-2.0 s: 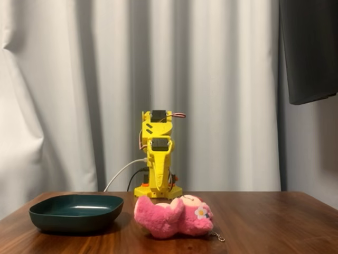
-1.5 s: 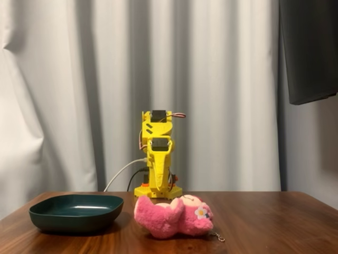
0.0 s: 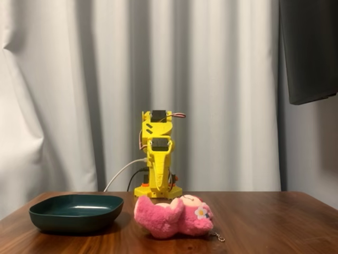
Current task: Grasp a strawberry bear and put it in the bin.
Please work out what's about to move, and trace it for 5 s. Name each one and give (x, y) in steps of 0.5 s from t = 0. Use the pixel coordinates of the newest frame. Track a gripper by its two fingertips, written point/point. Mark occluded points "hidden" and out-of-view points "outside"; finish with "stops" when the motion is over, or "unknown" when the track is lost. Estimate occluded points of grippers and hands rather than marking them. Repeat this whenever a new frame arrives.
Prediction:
yellow robot gripper: (159, 190)/(159, 188) (159, 190)/(159, 188) (159, 190)/(159, 188) (158, 182)/(158, 180) (152, 175)/(153, 174) (147, 184)/(148, 183) (149, 190)/(151, 188) (154, 199)/(155, 196) (161, 210)/(160, 205) (167, 222)/(166, 214) (174, 228)/(171, 219)

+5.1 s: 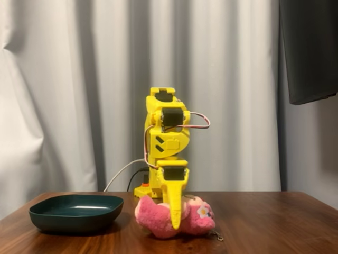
pink plush strawberry bear: (175, 217) (170, 211) (130, 197) (90, 183) (70, 168) (80, 153) (83, 148) (82, 149) (76, 162) (67, 189) (64, 203)
yellow robot gripper: (176, 229)/(172, 220) (170, 221)/(168, 217) (125, 205)/(130, 202) (81, 189)/(92, 187) (59, 173)/(74, 172) (71, 158)/(83, 157) (75, 152)/(86, 153) (73, 154)/(84, 155) (65, 151)/(82, 157) (59, 149)/(81, 157) (92, 139)/(102, 141)

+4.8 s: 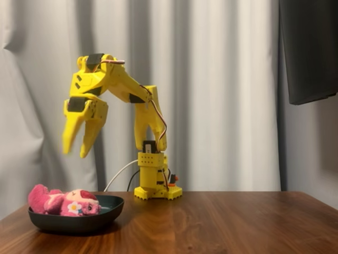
yellow robot gripper: (66, 154)/(82, 158) (130, 117)/(132, 117) (138, 141)/(140, 140) (146, 164)/(147, 164) (154, 188)/(155, 187) stops

